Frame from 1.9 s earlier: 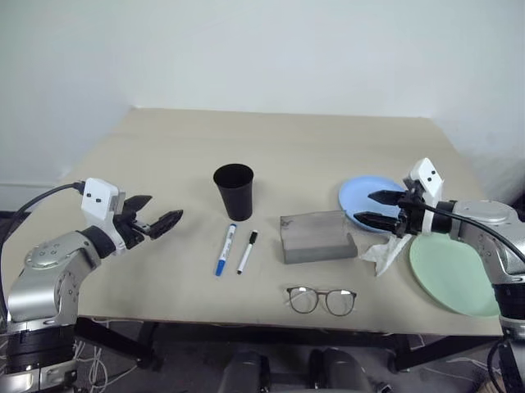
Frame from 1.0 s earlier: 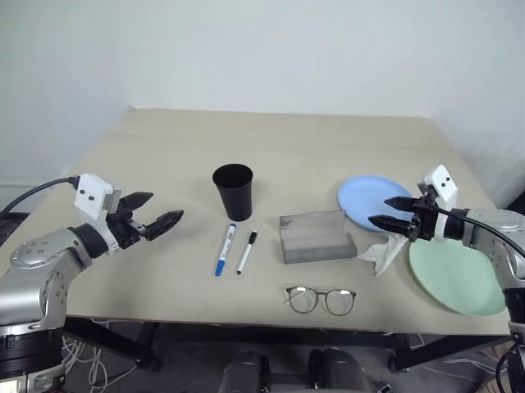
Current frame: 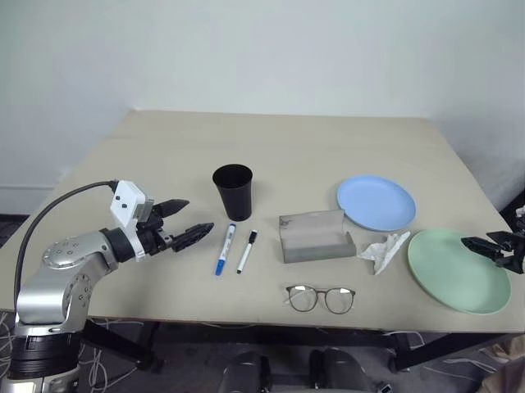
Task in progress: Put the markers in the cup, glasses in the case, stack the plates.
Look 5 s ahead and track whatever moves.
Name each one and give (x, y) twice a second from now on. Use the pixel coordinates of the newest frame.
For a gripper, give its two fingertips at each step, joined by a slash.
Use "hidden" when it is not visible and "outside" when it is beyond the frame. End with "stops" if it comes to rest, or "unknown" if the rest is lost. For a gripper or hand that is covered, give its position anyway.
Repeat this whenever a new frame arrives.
green plate: (460, 272) (460, 272) (459, 270) (454, 242) (449, 214) (412, 198) (387, 192) (377, 192) (375, 198) stops
left gripper: (189, 201)/(214, 223) (193, 205)/(217, 227) (194, 205)/(218, 228) (193, 207)/(217, 228) (192, 208)/(217, 228) (190, 210)/(216, 230) (188, 213)/(215, 232) (187, 214)/(213, 233) (186, 213)/(213, 233) stops
right gripper: (486, 234)/(461, 239) (504, 264)/(483, 261) (497, 277)/(491, 270) (492, 250)/(487, 244) (487, 223)/(483, 218) (449, 199)/(445, 195) (422, 187)/(418, 183) (411, 184)/(407, 180) (404, 191)/(398, 187) (415, 185)/(399, 198) (406, 213)/(394, 233)

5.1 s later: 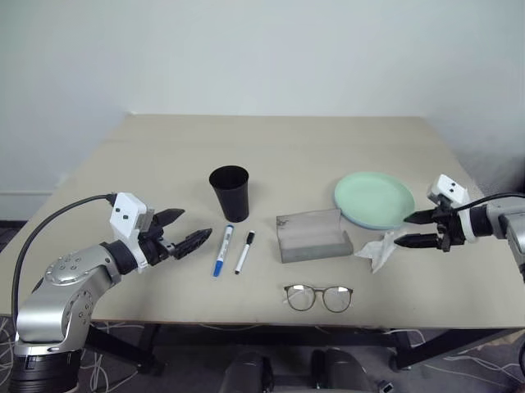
crumpled white tissue: (381, 250) (380, 250) (378, 250) (377, 228) (377, 200) (374, 210) (373, 212) (373, 212) (377, 213) stops
left gripper: (185, 210)/(212, 229) (184, 211)/(211, 229) (184, 211)/(211, 229) (184, 211)/(211, 229) (183, 208)/(211, 226) (182, 201)/(210, 220) (227, 187)/(248, 216) (276, 224)/(282, 259) (308, 239)/(310, 274) (318, 263)/(318, 289) (326, 283)/(325, 296)
right gripper: (403, 220)/(393, 242) (392, 227)/(385, 246) (384, 237)/(380, 246) (382, 217)/(379, 221) (388, 180)/(382, 187) (389, 175)/(376, 192) (375, 174)/(366, 201) (356, 206)/(361, 238) (379, 197)/(385, 233) (380, 203)/(384, 239) (382, 211)/(384, 247)

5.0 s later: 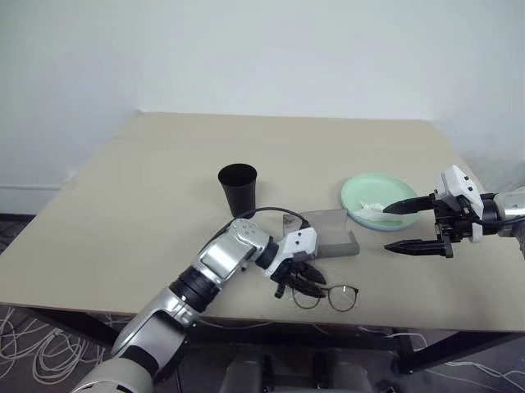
brown-framed glasses: (325, 297) (325, 297) (325, 297) (325, 297) (325, 297) (325, 297) (326, 297) (328, 294) (320, 238) (319, 227) (319, 238)
left gripper: (326, 283)/(325, 296) (330, 285)/(328, 297) (331, 290)/(329, 293) (328, 269)/(327, 273) (329, 265)/(328, 278) (330, 279)/(328, 295) (332, 291)/(331, 298) (335, 290)/(334, 295) (326, 233)/(325, 237) (326, 225)/(326, 229) (324, 236)/(324, 244)
right gripper: (382, 211)/(384, 247) (383, 212)/(383, 248) (383, 210)/(383, 246) (382, 207)/(382, 243) (382, 206)/(381, 241) (381, 205)/(380, 241) (381, 207)/(379, 242) (381, 207)/(379, 242) (379, 206)/(378, 241) (376, 205)/(375, 239) (375, 206)/(373, 241)

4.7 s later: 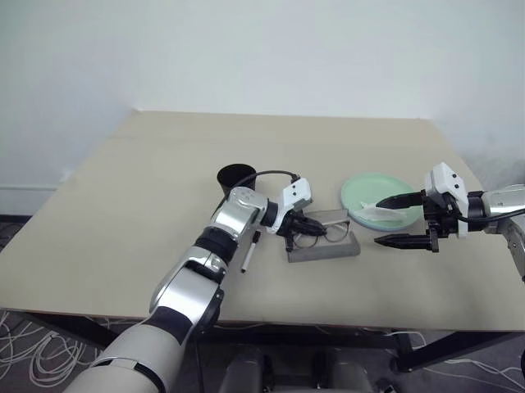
brown-framed glasses: (320, 233) (318, 242) (317, 246) (317, 246) (317, 246) (317, 246) (317, 246) (317, 246) hidden hidden hidden
gray glasses case: (320, 236) (321, 237) (322, 237) (322, 237) (322, 237) (322, 237) (322, 238) (323, 243) (324, 249) stops
left gripper: (327, 231)/(326, 234) (321, 239)/(322, 251) (319, 226)/(320, 239) (319, 200)/(318, 204) (316, 205)/(316, 209) (315, 211)/(315, 215) (311, 209)/(310, 212) (312, 223)/(312, 226) (309, 236)/(309, 240) (286, 233)/(294, 238) (263, 230)/(278, 237)
right gripper: (375, 205)/(374, 240) (374, 207)/(373, 241) (373, 206)/(371, 240) (371, 203)/(370, 238) (371, 202)/(369, 237) (370, 202)/(368, 237) (369, 202)/(367, 237) (369, 202)/(367, 236) (368, 202)/(365, 237) (364, 202)/(362, 237) (361, 202)/(359, 237)

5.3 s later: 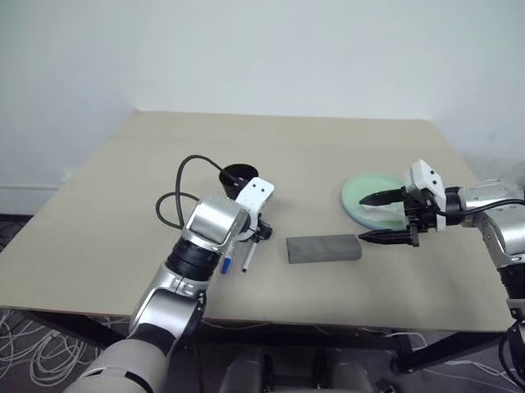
black-capped marker: (251, 251) (251, 251) (250, 249) (257, 249) (284, 198) (248, 129) (244, 156) hidden hidden hidden hidden
left gripper: (249, 228)/(268, 236) (250, 233)/(270, 241) (255, 237)/(260, 240) (267, 233)/(273, 236) (298, 178)/(301, 181) (252, 103)/(258, 106) (248, 129)/(253, 132) (241, 140)/(263, 147) (255, 175)/(278, 190) (269, 210)/(293, 233) (231, 229)/(262, 244)
right gripper: (358, 202)/(358, 237) (357, 203)/(356, 237) (357, 202)/(356, 237) (357, 202)/(356, 237) (358, 199)/(357, 233) (363, 183)/(360, 217) (372, 170)/(367, 201) (372, 170)/(367, 201) (370, 171)/(365, 203) (369, 172)/(364, 204) (367, 177)/(363, 208)

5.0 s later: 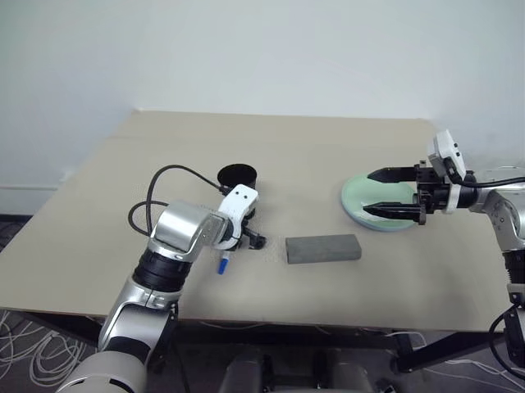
blue-capped marker: (228, 249) (200, 247) (188, 246) (188, 246) (188, 246) (188, 246) (186, 246) (184, 246) (181, 168) (206, 134) (226, 134)
left gripper: (231, 229)/(262, 244) (213, 229)/(249, 243) (203, 216)/(235, 231) (186, 216)/(214, 230) (176, 228)/(204, 236) (179, 230)/(203, 236) (185, 231)/(198, 234) (189, 227)/(197, 230) (187, 145)/(193, 150) (208, 108)/(214, 112) (223, 109)/(231, 111)
right gripper: (367, 177)/(363, 208) (366, 178)/(362, 209) (365, 179)/(361, 209) (363, 179)/(359, 210) (362, 179)/(358, 210) (359, 177)/(355, 208) (358, 176)/(354, 208) (358, 176)/(354, 208) (358, 173)/(353, 205) stops

